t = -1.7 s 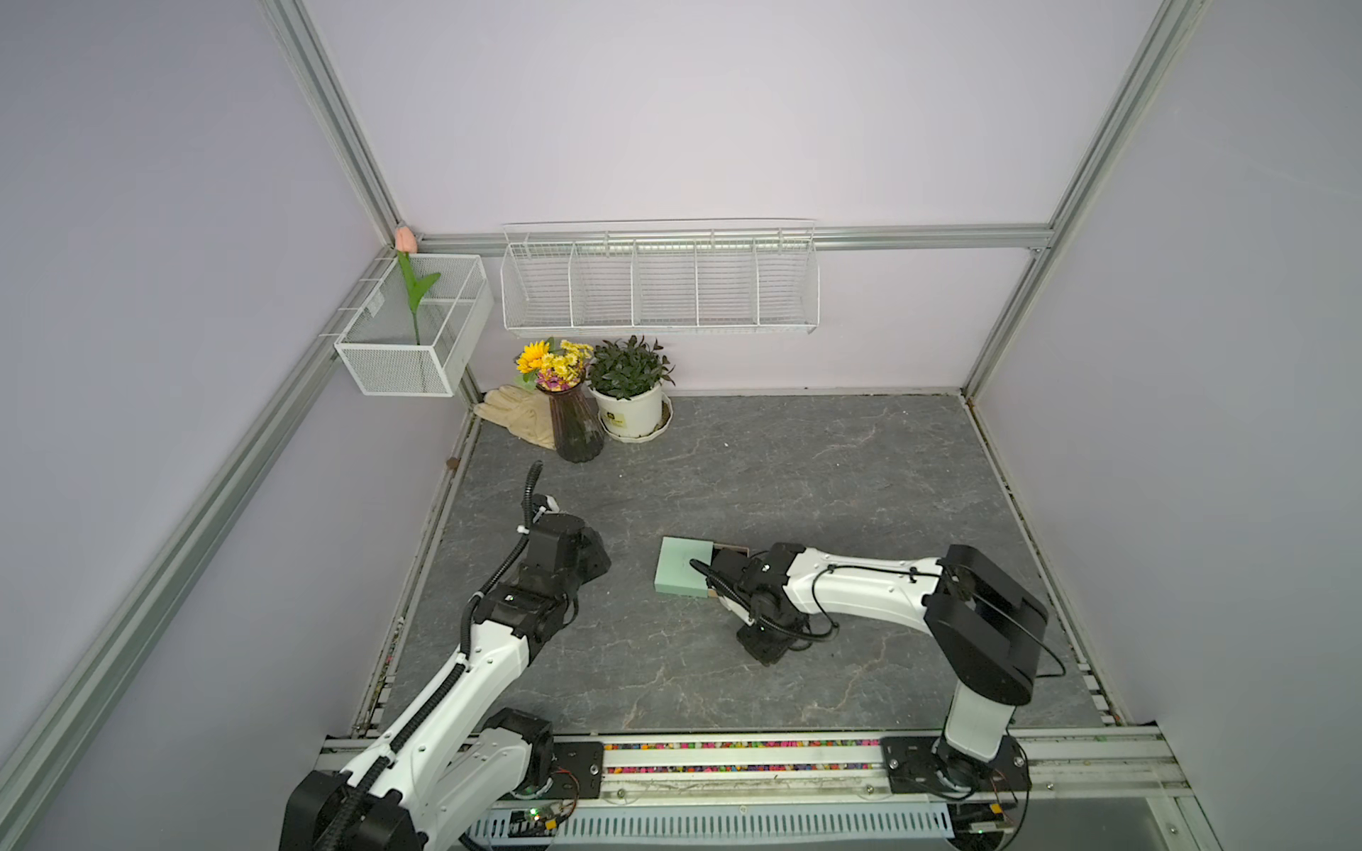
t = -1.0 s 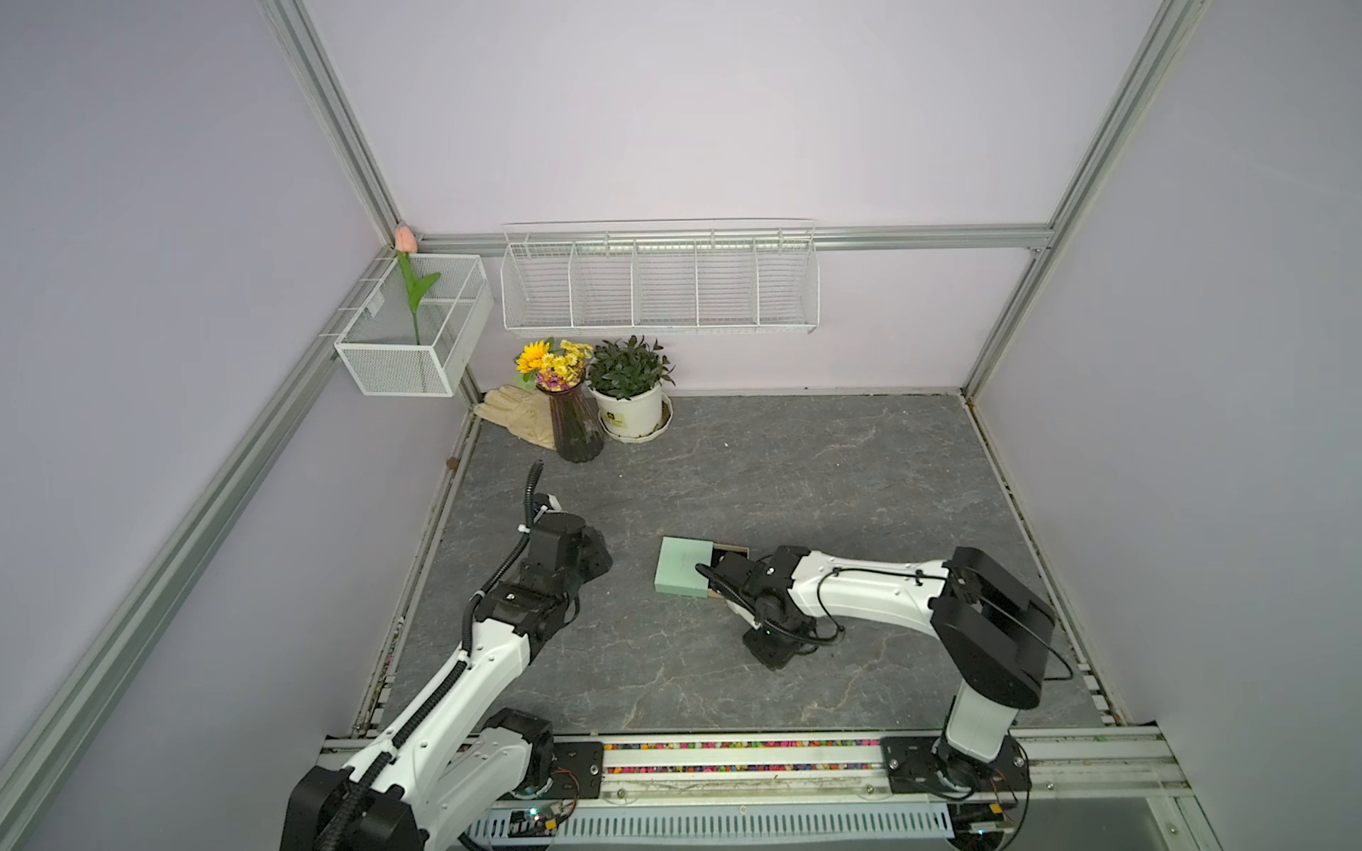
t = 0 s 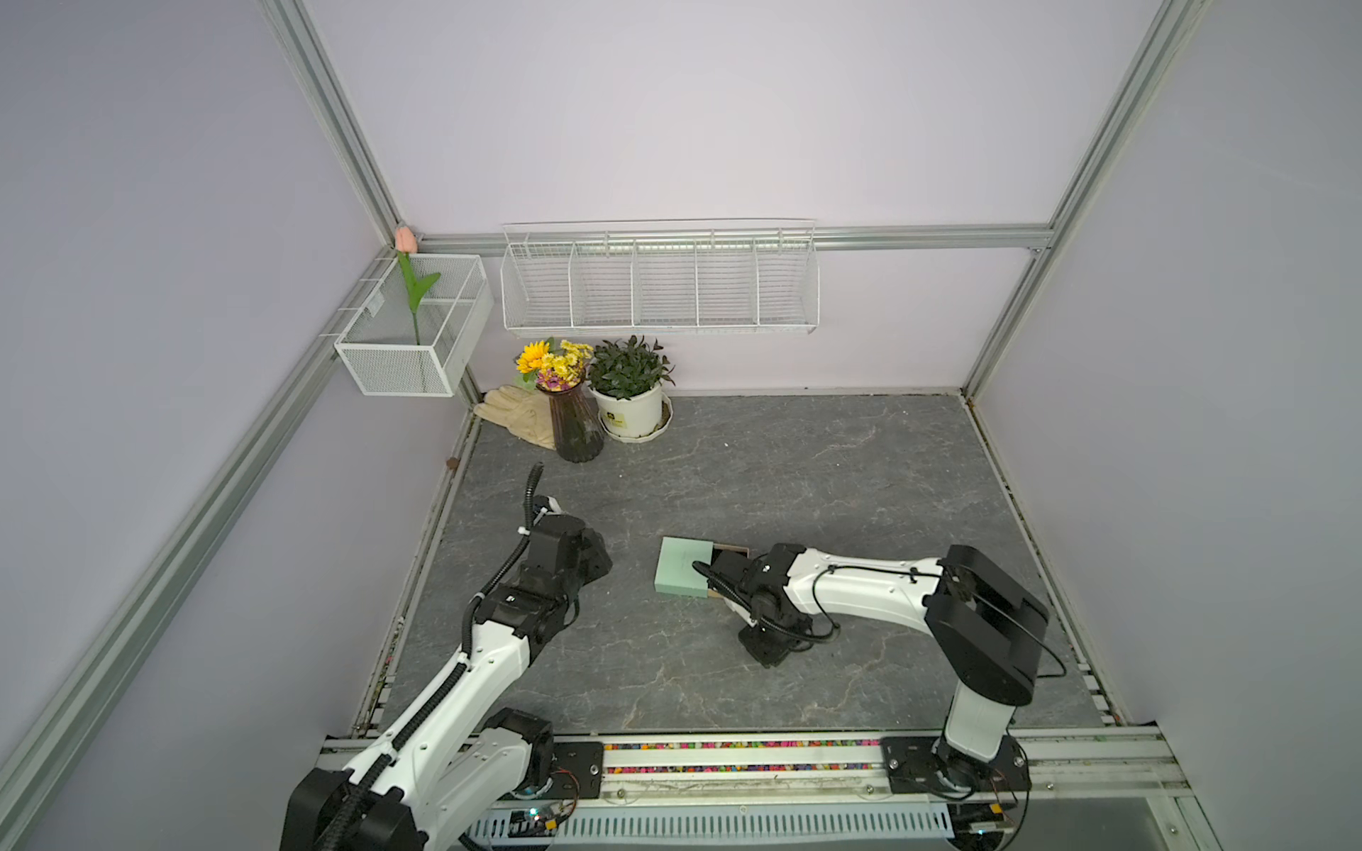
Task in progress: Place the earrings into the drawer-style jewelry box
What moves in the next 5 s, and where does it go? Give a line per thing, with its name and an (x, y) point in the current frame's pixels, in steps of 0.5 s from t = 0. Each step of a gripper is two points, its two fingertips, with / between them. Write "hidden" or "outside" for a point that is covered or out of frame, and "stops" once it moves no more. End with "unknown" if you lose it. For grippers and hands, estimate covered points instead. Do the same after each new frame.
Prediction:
left gripper: (604, 557)/(606, 568) (604, 557)/(606, 568) (604, 557)/(606, 568) (616, 547)/(618, 558) (637, 548)/(638, 560) (653, 550)/(653, 562) stops
right gripper: (762, 660)/(770, 664) (764, 661)/(769, 664) (764, 662)/(768, 664) (769, 640)/(773, 642) (767, 619)/(771, 621) (760, 604)/(764, 606) (748, 599)/(752, 601) (740, 597)/(744, 599) stops

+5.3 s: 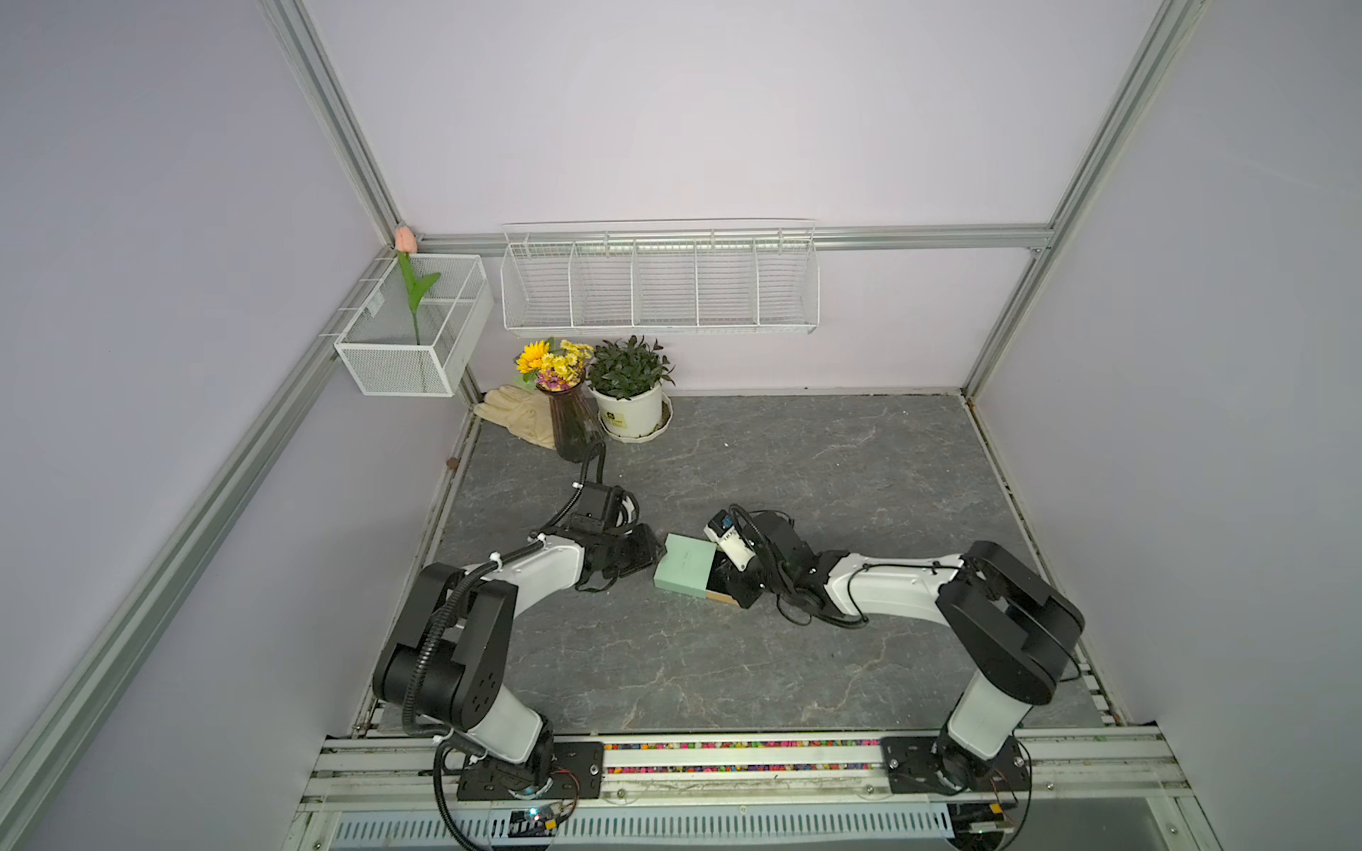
right gripper: (730, 591)/(734, 594) (730, 591)/(734, 594) (729, 591)/(733, 593) (726, 589)/(730, 591) (726, 589)/(732, 594) (726, 587)/(734, 596) (743, 588)/(751, 596) (769, 575)/(775, 584) (761, 567)/(765, 575) (752, 572)/(756, 580) (740, 568)/(744, 576)

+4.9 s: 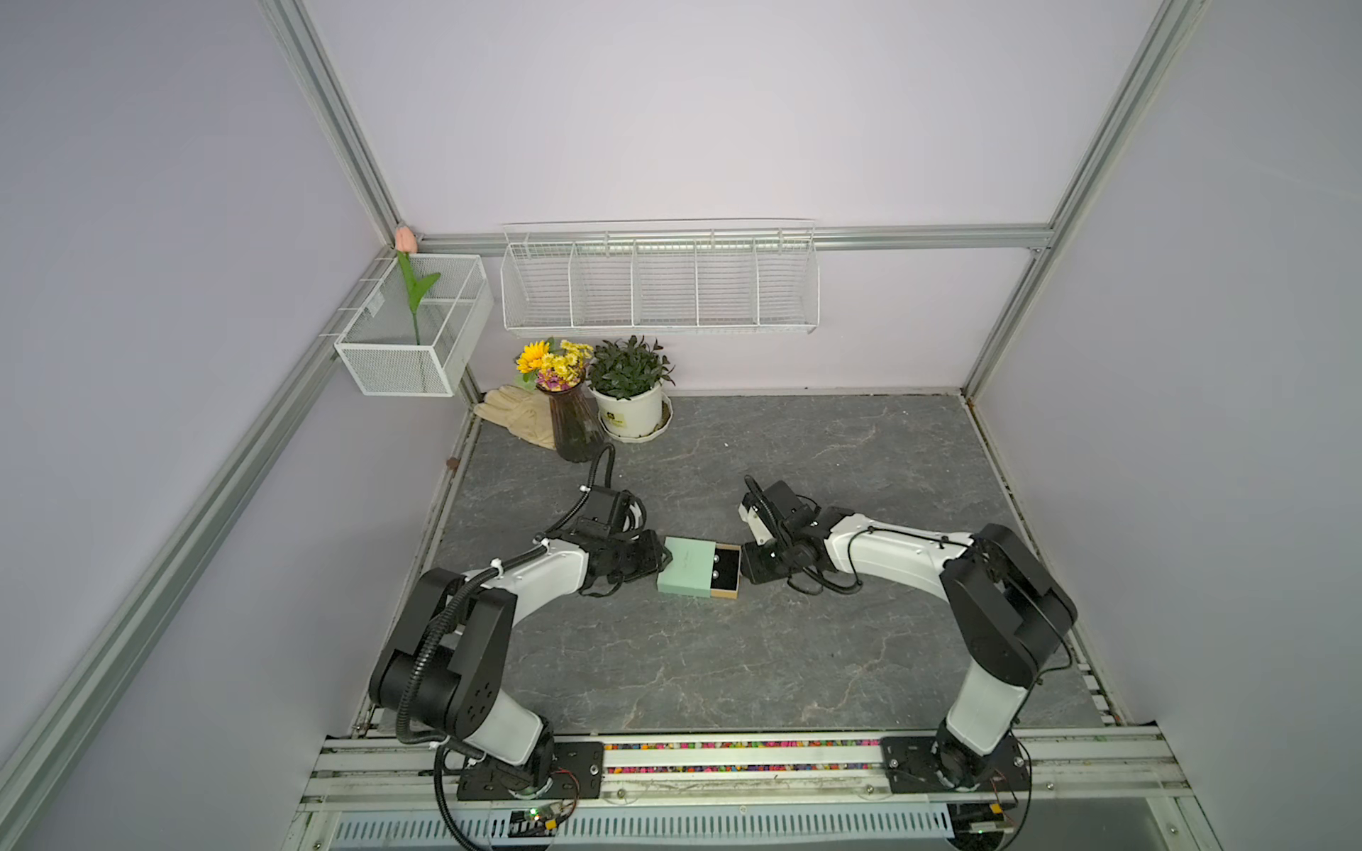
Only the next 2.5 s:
left gripper: (670, 553)/(668, 562) (679, 555)/(677, 564) (683, 555)/(681, 566) (636, 504)/(641, 532) (579, 491)/(596, 528) (500, 525)/(504, 553)
right gripper: (743, 568)/(747, 577) (721, 566)/(726, 574) (723, 566)/(728, 574) (798, 534)/(807, 562) (864, 504)/(862, 534) (890, 504)/(887, 532)

